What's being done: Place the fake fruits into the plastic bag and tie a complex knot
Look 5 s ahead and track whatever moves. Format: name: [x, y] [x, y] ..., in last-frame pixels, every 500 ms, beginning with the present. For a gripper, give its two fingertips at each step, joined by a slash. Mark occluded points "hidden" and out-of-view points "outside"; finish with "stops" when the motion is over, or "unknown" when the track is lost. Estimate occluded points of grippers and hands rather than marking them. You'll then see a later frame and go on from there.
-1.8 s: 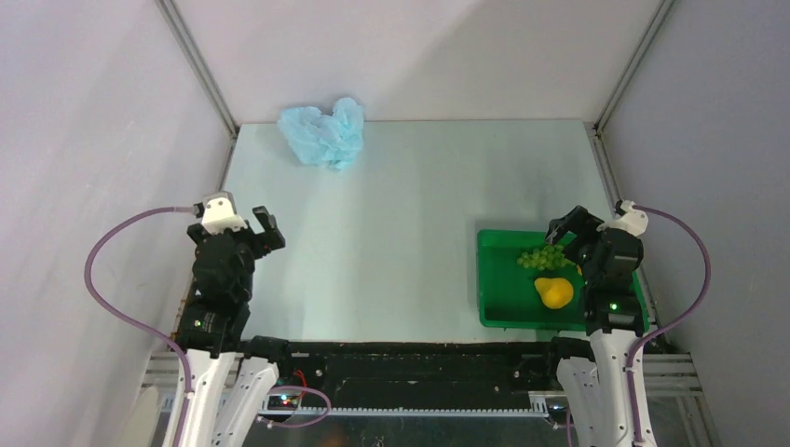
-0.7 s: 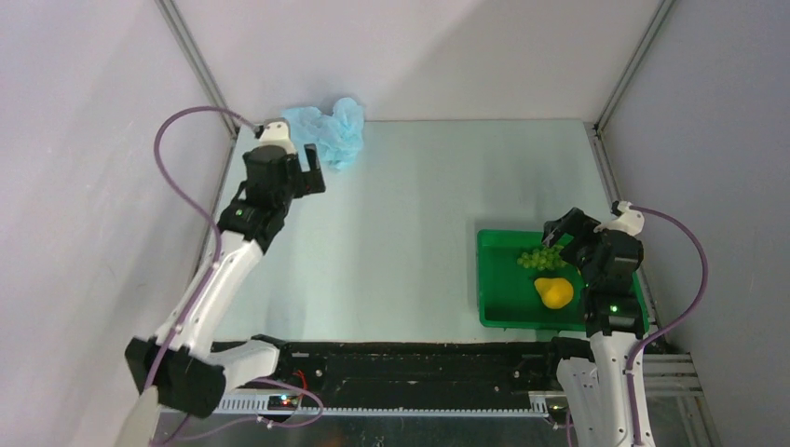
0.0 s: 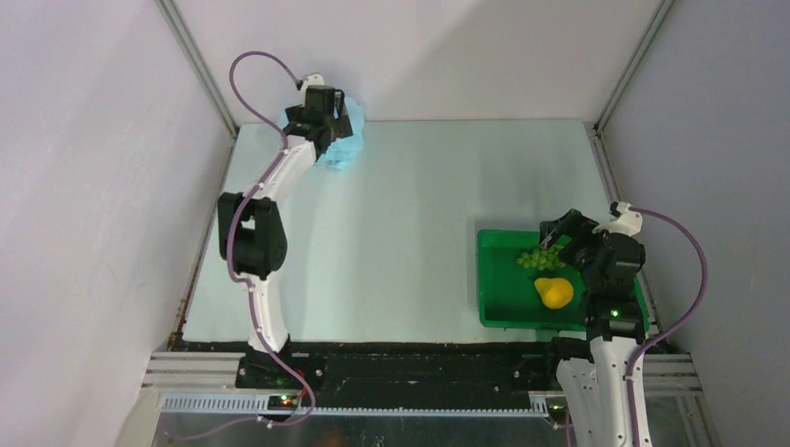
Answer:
light blue plastic bag: [325, 135] [325, 135] [331, 134] [337, 140] [381, 180] [386, 215] [390, 251] stops
robot's left gripper: [308, 136]/[339, 128] [296, 142]/[324, 132] [312, 143]/[330, 133] [327, 150]/[327, 150] [360, 186]/[360, 186] [371, 253]/[371, 253] [343, 237]/[373, 243] [327, 207]/[362, 213] [306, 216]/[344, 224] [308, 212]/[345, 219] [321, 179]/[357, 189]
robot's right gripper: [543, 223]/[575, 237] [541, 223]/[573, 236] [535, 223]/[565, 234] [536, 222]/[567, 233] [525, 224]/[553, 235] [483, 244]/[509, 250] [450, 260]/[480, 262] [433, 257]/[463, 262] [421, 246]/[453, 253] [415, 264]/[429, 267] [419, 247]/[419, 247]

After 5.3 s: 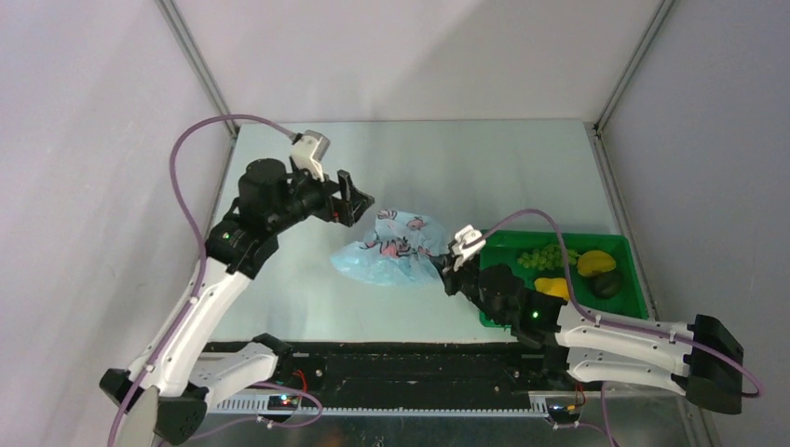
light blue plastic bag: [393, 251] [392, 268] [389, 288] [389, 282] [381, 256] [379, 249] [379, 251] [378, 250] [382, 255] [384, 262] [387, 267]
robot's left gripper: [342, 186]/[373, 198] [359, 234]/[384, 244] [369, 252]/[394, 257] [379, 240]/[379, 240] [375, 229]/[375, 229] [376, 238]/[376, 238] [378, 241]/[378, 241] [375, 239]/[375, 239] [319, 221]/[350, 228] [313, 245]/[342, 239] [336, 276]/[361, 266]
robot's right gripper: [431, 256]/[431, 256] [430, 281]/[430, 281] [424, 305]/[424, 305] [424, 301]/[441, 284] [436, 272]/[468, 251] [423, 259]/[449, 238] [418, 254]/[437, 233] [412, 250]/[413, 249] [439, 250]/[439, 250] [425, 268]/[425, 268] [424, 267]/[424, 267]

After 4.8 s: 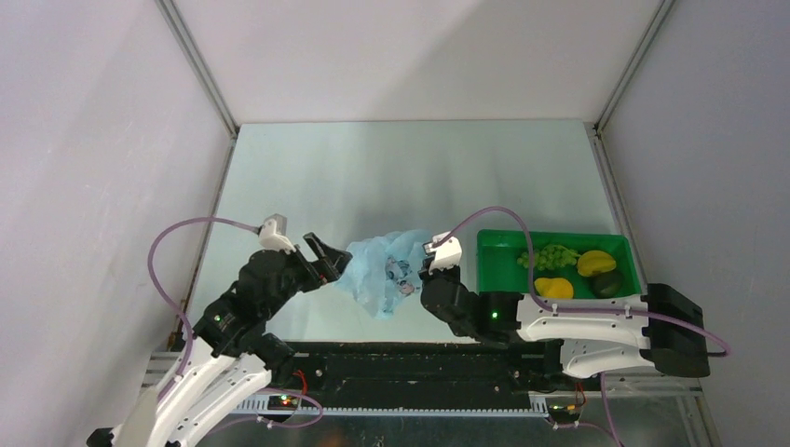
light blue plastic bag: [386, 268] [388, 266] [391, 263] [392, 261] [395, 257] [410, 242] [413, 251] [411, 249] [414, 248] stops
robot's left gripper: [322, 264]/[349, 254] [351, 292]/[375, 283] [366, 299]/[389, 289] [375, 299]/[397, 288] [383, 291]/[392, 285] [373, 255]/[373, 255] [383, 264]/[383, 264] [385, 263]/[385, 263] [386, 264]/[386, 264] [369, 264]/[393, 271] [381, 267]/[401, 267]
robot's right gripper: [425, 267]/[425, 267] [423, 264]/[423, 264] [422, 263]/[422, 263] [420, 262]/[420, 262] [421, 261]/[421, 261] [474, 234]/[474, 234] [462, 241]/[494, 229] [422, 255]/[447, 226] [416, 232]/[427, 218] [424, 224]/[424, 224] [429, 223]/[429, 223]

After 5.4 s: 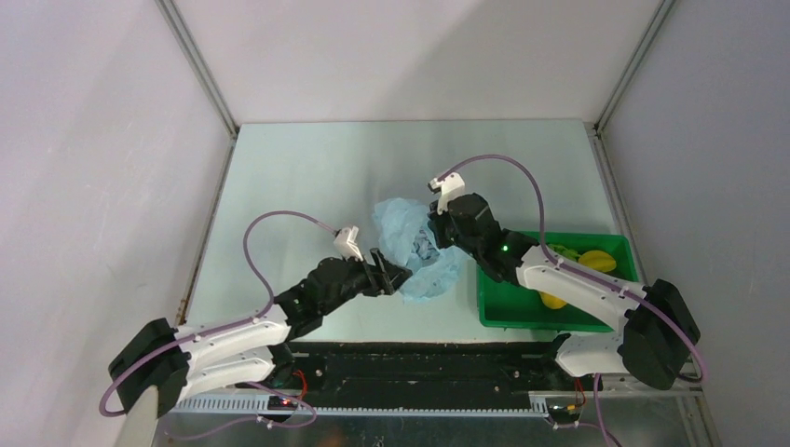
light blue plastic bag: [418, 249] [420, 247] [421, 249] [421, 254] [415, 260] [409, 265] [386, 257] [383, 253] [402, 253] [401, 255] [391, 259]
robot's left gripper: [390, 271]/[410, 271] [390, 266]/[403, 264] [383, 255]/[397, 253] [394, 256]/[394, 256] [392, 269]/[392, 269] [388, 271]/[388, 271] [380, 263]/[380, 263] [328, 237]/[328, 237] [366, 267]/[366, 267] [379, 289]/[379, 289] [377, 274]/[377, 274]
robot's right gripper: [431, 223]/[431, 223] [433, 225]/[433, 225] [428, 230]/[428, 230] [425, 234]/[441, 226] [412, 240]/[426, 231] [396, 264]/[404, 262] [400, 257]/[427, 252] [407, 246]/[437, 243] [391, 262]/[418, 251] [373, 268]/[396, 256] [366, 286]/[389, 274]

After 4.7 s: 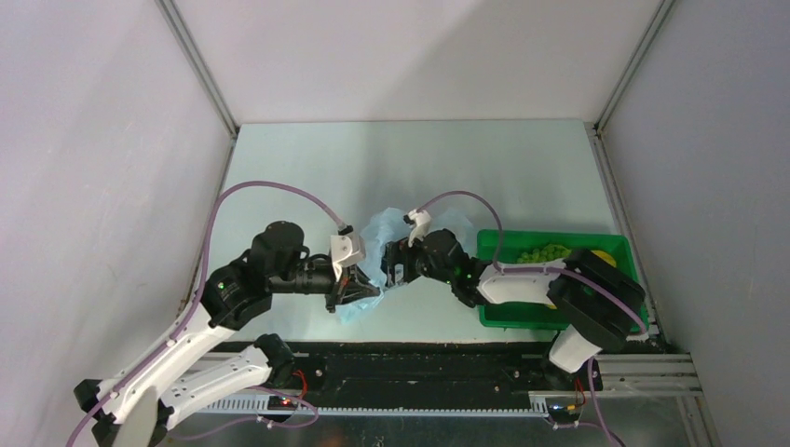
yellow fake pear: [554, 291] [554, 291] hidden hidden [554, 291] [554, 291] [554, 291] [548, 290] [544, 288] [544, 288] [536, 274]
robot's left gripper: [380, 291]/[380, 291] [369, 257]/[369, 257] [354, 242]/[354, 242] [358, 243]/[358, 243] [343, 230]/[343, 230] [345, 230]/[345, 230] [348, 232]/[348, 232] stops
robot's right gripper: [371, 270]/[393, 259] [371, 285]/[395, 274] [386, 276]/[414, 268] [383, 269]/[412, 256] [450, 248]/[484, 242] [540, 253]/[574, 273] [564, 273]/[585, 305] [535, 273]/[558, 300] [542, 270]/[563, 295] [545, 277]/[560, 294] [540, 265]/[556, 281]

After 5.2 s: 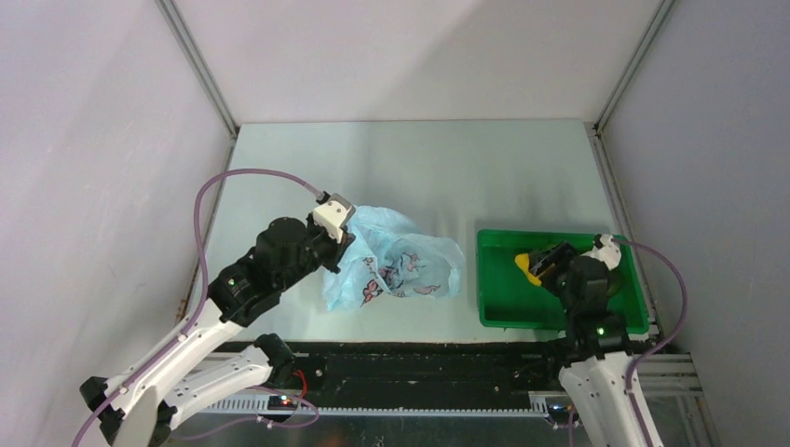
yellow fake pear: [533, 268] [469, 259] [417, 257] hidden hidden hidden [404, 258] stops
robot's right gripper: [534, 256]/[552, 269] [467, 250]/[485, 246] [406, 256]/[431, 246] [398, 253]/[422, 245] [390, 254]/[412, 247] [382, 255]/[415, 246] [383, 250]/[418, 241] [386, 247]/[423, 237] [444, 232]/[481, 233] [517, 232]/[547, 251] [541, 250]/[562, 275]

